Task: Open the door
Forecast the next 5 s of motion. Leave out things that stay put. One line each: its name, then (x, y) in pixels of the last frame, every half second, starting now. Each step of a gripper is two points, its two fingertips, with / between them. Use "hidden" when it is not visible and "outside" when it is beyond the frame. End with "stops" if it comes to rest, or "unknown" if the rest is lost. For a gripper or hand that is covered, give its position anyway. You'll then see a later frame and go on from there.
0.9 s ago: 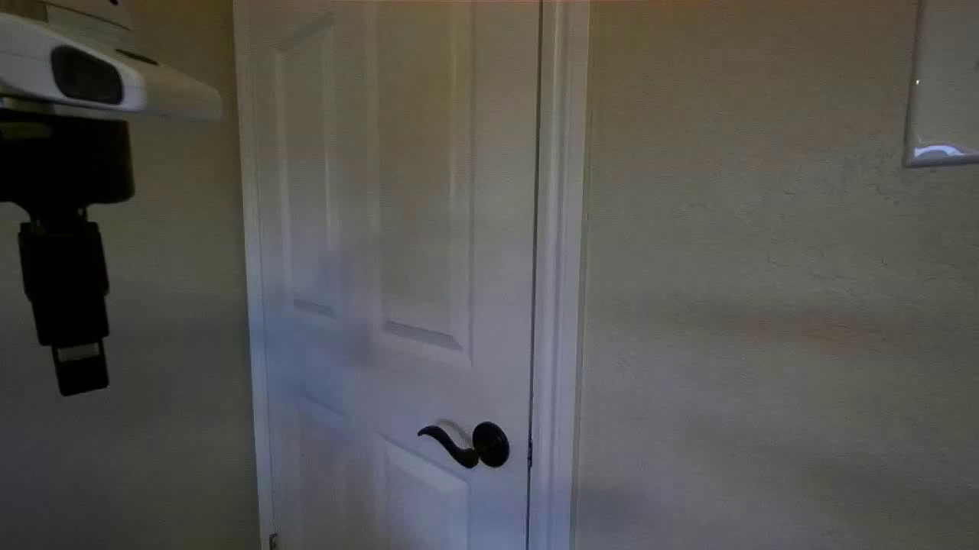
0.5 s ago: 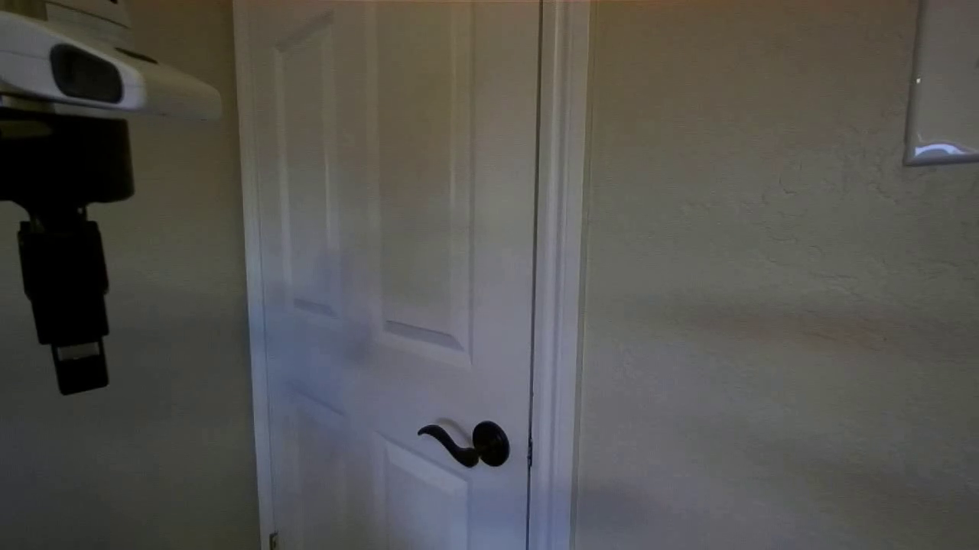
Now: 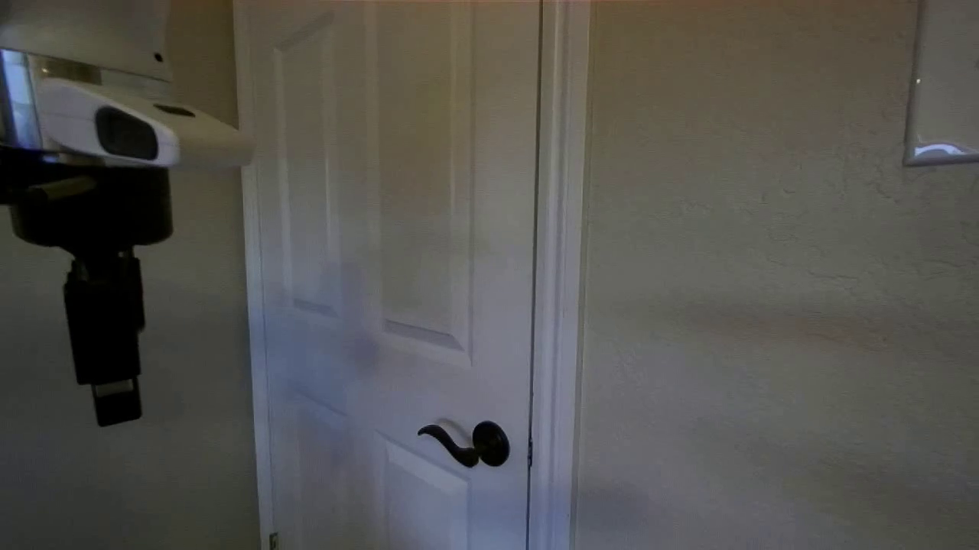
black two-finger robot gripper: (119, 422)/(119, 388) (245, 440)/(250, 410) (289, 447)/(292, 420) (298, 460)/(303, 432) (329, 478)/(336, 450) (369, 471)/(376, 445) (409, 464)/(415, 441) (430, 460)/(436, 442) (430, 465)/(436, 453) (434, 494)/(439, 478) (424, 514)/(429, 497)

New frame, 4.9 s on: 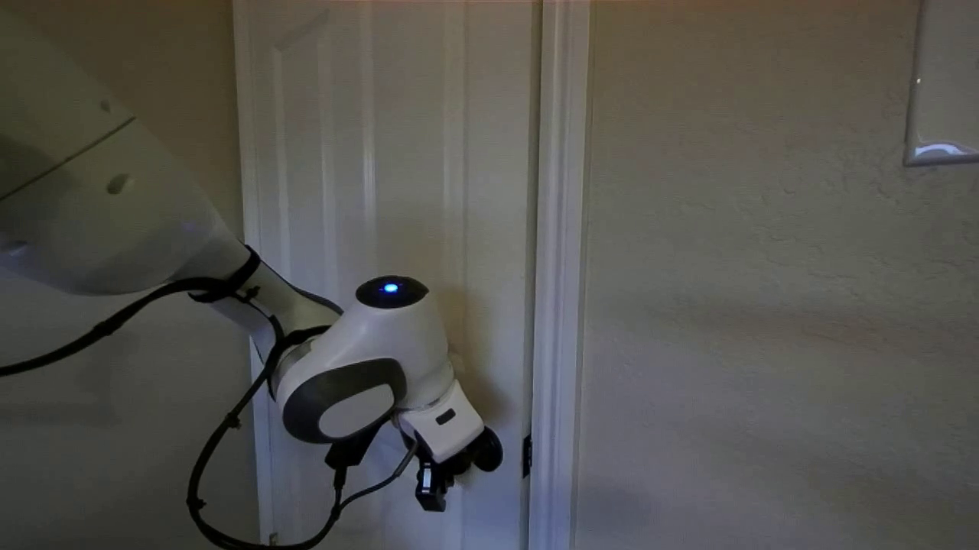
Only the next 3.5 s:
white paneled door with dark lever handle: (393, 275) (380, 277) (350, 280) (335, 281) (330, 281) (340, 280) stops
black two-finger robot gripper: (434, 509)/(439, 492) (391, 530)/(401, 510) (315, 548)/(332, 526) (271, 534)/(290, 509) (226, 481)/(244, 457) (182, 376)/(194, 359) (186, 384)/(190, 362) (188, 388)/(188, 364)

